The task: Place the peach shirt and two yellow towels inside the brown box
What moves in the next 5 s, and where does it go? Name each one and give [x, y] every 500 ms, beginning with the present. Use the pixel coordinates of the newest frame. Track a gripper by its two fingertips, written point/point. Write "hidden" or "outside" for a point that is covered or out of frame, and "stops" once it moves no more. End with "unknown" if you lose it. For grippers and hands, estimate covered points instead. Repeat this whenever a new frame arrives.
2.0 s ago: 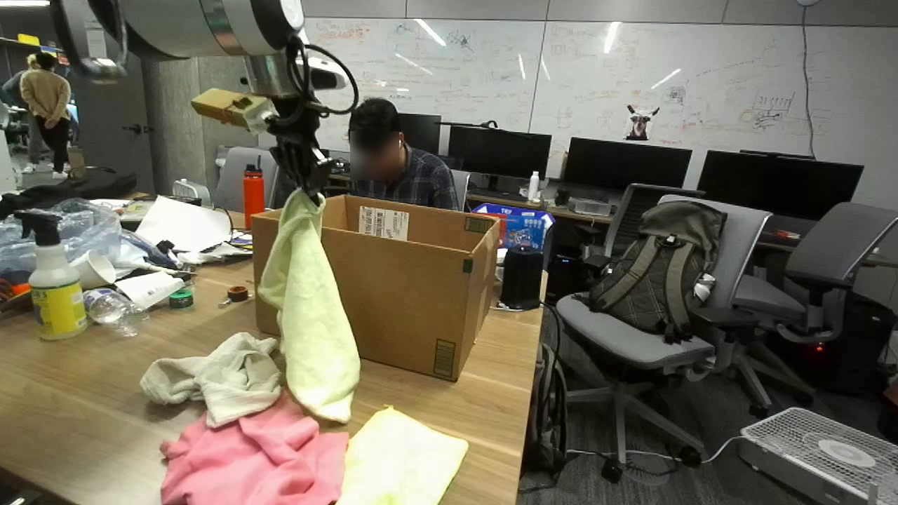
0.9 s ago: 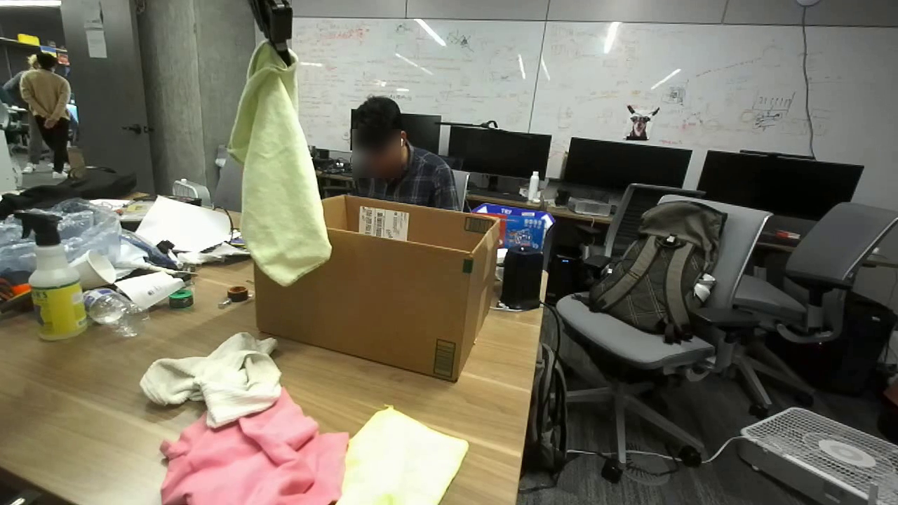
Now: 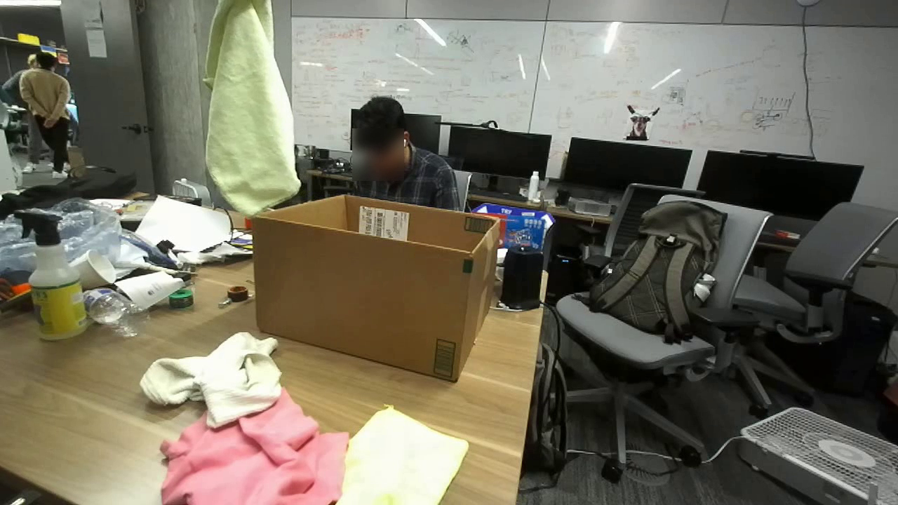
pale yellow towel: [250, 95] [256, 109] [276, 114] [296, 118] hidden hidden hidden hidden hidden hidden hidden
gripper: outside [257, 11]/[257, 11] [267, 24]/[267, 24] [306, 30]/[306, 29] [338, 32]/[338, 31] [347, 44]/[350, 36] [351, 52]/[352, 44] [384, 70]/[375, 70] [420, 97]/[399, 103] [453, 129]/[414, 137] [464, 183]/[408, 186]

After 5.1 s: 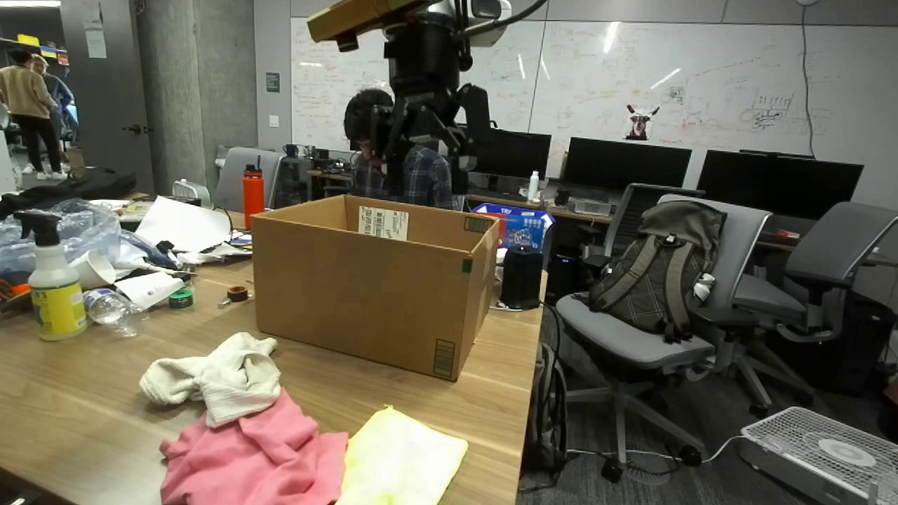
gripper: [458, 194]/[399, 196] [439, 239]/[378, 236] [417, 267]/[358, 258] [389, 286]/[337, 269] [390, 320]/[341, 301] [393, 352]/[345, 330] [396, 373]/[350, 350] [398, 369]/[361, 342] [420, 368]/[385, 340] [430, 372]/[395, 345] [440, 373]/[405, 347]

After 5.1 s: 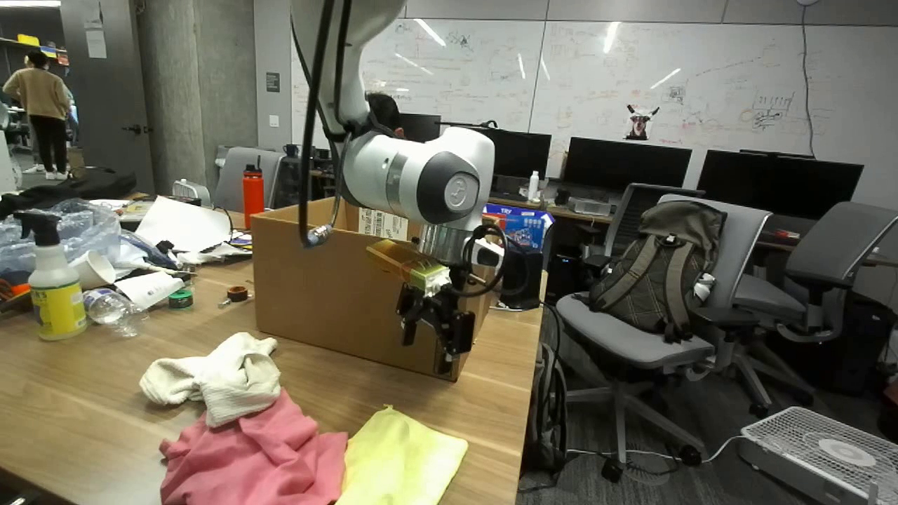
gripper: [442, 373]/[408, 347] [466, 376]/[435, 350] [487, 387]/[458, 361] [480, 408]/[452, 384] [456, 422]/[428, 401] [443, 431]/[415, 409] [438, 434]/[412, 408] [442, 453]/[417, 423] [440, 473]/[416, 441] [437, 468]/[416, 439] [432, 465]/[420, 438]

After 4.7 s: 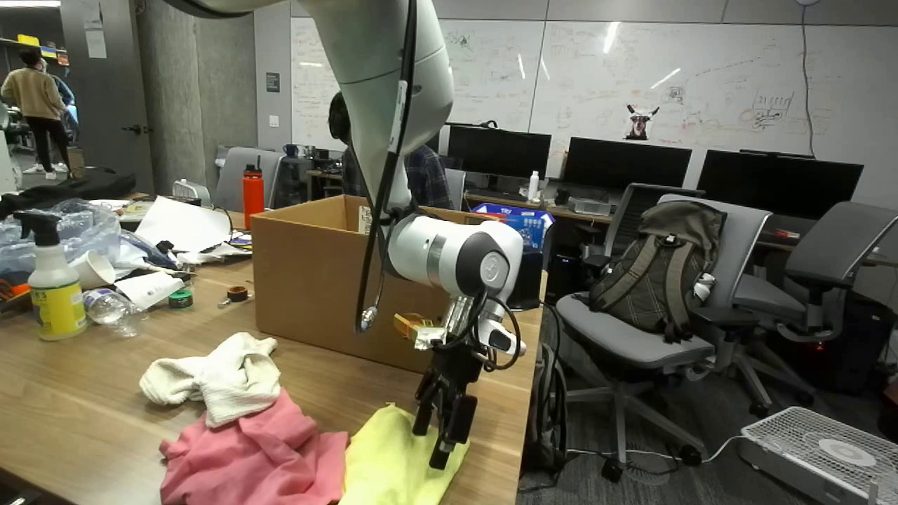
bright yellow folded towel: [397, 467] [399, 468] [399, 469] [398, 468] [397, 445] [389, 413] [395, 372] [380, 293] [361, 222] [338, 184] [314, 147]
gripper: [435, 467]/[417, 438] [431, 464]/[420, 438] [423, 463]/[420, 451] [418, 449]/[418, 448] [415, 401]/[415, 400] [413, 346]/[413, 345] [406, 278]/[405, 277] [388, 204]/[388, 203] [365, 129]/[365, 128] [327, 63]/[326, 62] [304, 38]/[304, 37]

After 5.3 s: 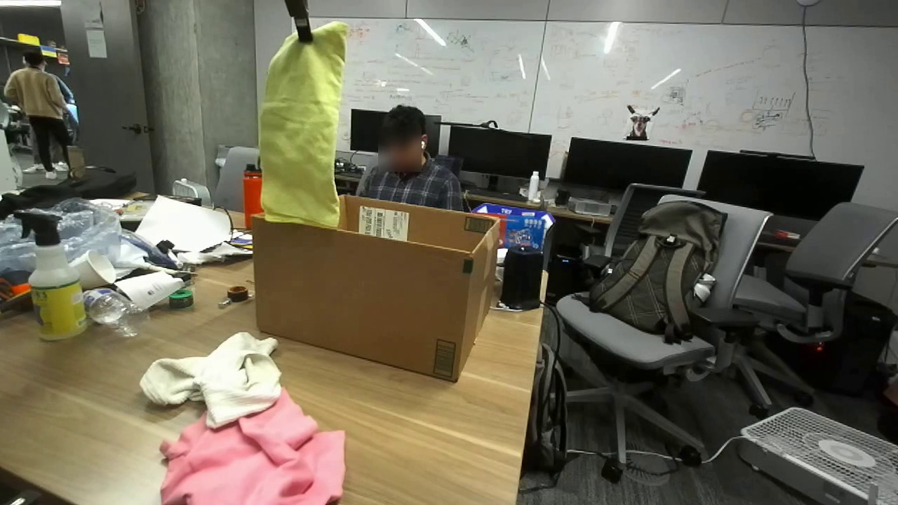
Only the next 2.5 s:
bright yellow folded towel: [302, 128] [334, 128] [363, 171] hidden hidden hidden
gripper: [307, 40]/[307, 40] [340, 45]/[340, 44] [365, 55]/[367, 52] [377, 64]/[375, 58] [409, 64]/[393, 66] [461, 76]/[423, 84]

